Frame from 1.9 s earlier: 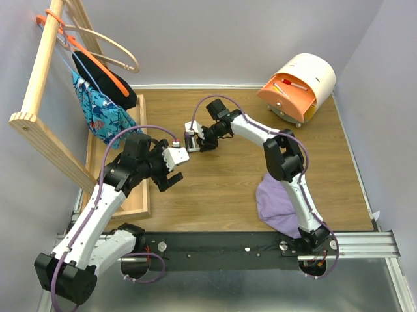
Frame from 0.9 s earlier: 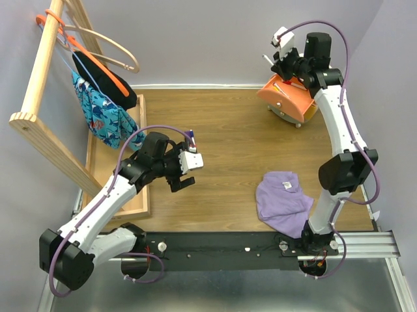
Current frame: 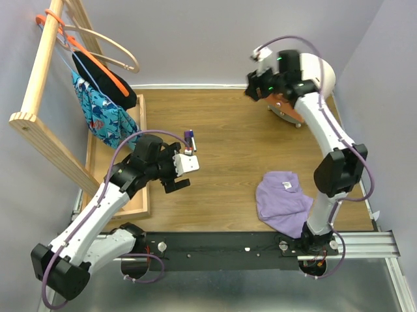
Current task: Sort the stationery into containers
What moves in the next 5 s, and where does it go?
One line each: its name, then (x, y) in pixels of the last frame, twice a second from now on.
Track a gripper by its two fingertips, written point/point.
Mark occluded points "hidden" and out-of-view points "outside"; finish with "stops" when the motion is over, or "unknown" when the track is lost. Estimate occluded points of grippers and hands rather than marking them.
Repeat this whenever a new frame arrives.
white marker with blue cap: (194, 140) (194, 140) (194, 140) (193, 140) (195, 141) hidden hidden hidden (289, 95) stops
robot's left gripper: (180, 158)/(186, 182) (168, 163)/(176, 186) (166, 163)/(175, 186) (166, 164)/(175, 187) (167, 163)/(177, 186) (173, 161)/(181, 184) (175, 158)/(184, 180) (174, 158)/(183, 181) (167, 165)/(176, 188) (164, 160)/(177, 182) (164, 158)/(178, 178)
robot's right gripper: (243, 93)/(253, 86) (190, 131)/(198, 126) (189, 136)/(198, 132) (189, 142)/(196, 137) (197, 141)/(197, 141) (259, 75)/(259, 75) (288, 75)/(290, 74) (271, 83)/(281, 76) (197, 133)/(204, 124) (177, 142)/(183, 132) (181, 145)/(184, 141)

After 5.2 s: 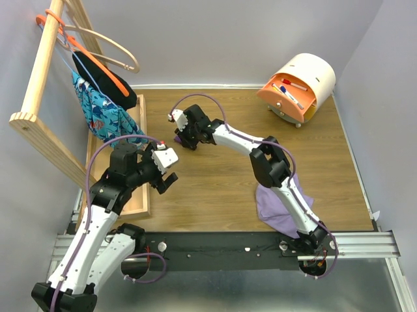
black highlighter with purple cap: (185, 144) (226, 95) (266, 76) (290, 86) (297, 99) (297, 99) hidden hidden hidden hidden hidden
orange drawer: (287, 97) (287, 97) (287, 97) (287, 97) (287, 97) (287, 97) (288, 95) (290, 91) (293, 89) stops
robot's left gripper: (165, 157)/(179, 177) (178, 154)/(188, 175) (192, 148)/(200, 170) (197, 145)/(205, 168) (201, 143)/(209, 166) (202, 143)/(210, 166) (202, 142)/(210, 165) (202, 144)/(210, 166) (203, 144)/(210, 166) (204, 143)/(212, 165) (225, 97)/(240, 110)
robot's right gripper: (183, 145)/(186, 141) (226, 88)/(230, 85) (274, 74)/(279, 70) (287, 88)/(291, 84) (289, 83)/(297, 77) (280, 98)/(280, 98) (283, 99)/(283, 99) (293, 91)/(293, 91) (299, 92)/(299, 92) (301, 92)/(301, 92) (308, 93)/(320, 91)

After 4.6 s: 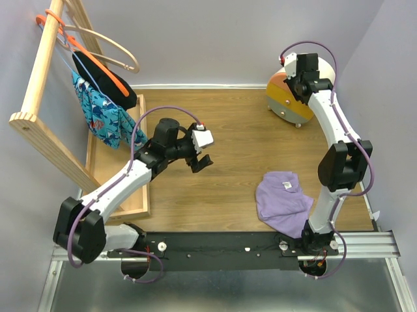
round cream drawer cabinet: (300, 89) (300, 89) (300, 89) (300, 89) (300, 89) (296, 87) (290, 84) (283, 82) (277, 80) (271, 79) (271, 79)
orange drawer: (294, 88) (294, 88) (294, 88) (294, 88) (294, 88) (292, 86) (287, 84) (283, 82) (279, 81) (273, 80) (273, 80)
robot's left gripper: (206, 141)/(214, 162) (227, 91)/(243, 101) (236, 80)/(252, 79) (245, 88)/(261, 87) (226, 95)/(240, 95) (219, 101)/(231, 102) (214, 108)/(228, 115) (205, 128)/(219, 137) (209, 130)/(223, 142) (201, 127)/(217, 139) (185, 115)/(205, 126)
robot's right gripper: (301, 92)/(301, 92) (318, 92)/(332, 91) (336, 108)/(349, 113) (338, 108)/(348, 114) (334, 95)/(342, 99) (327, 91)/(335, 95) (313, 84)/(321, 87) (305, 83)/(312, 86) (295, 77)/(301, 80) (293, 83)/(304, 86) (309, 100)/(326, 108)

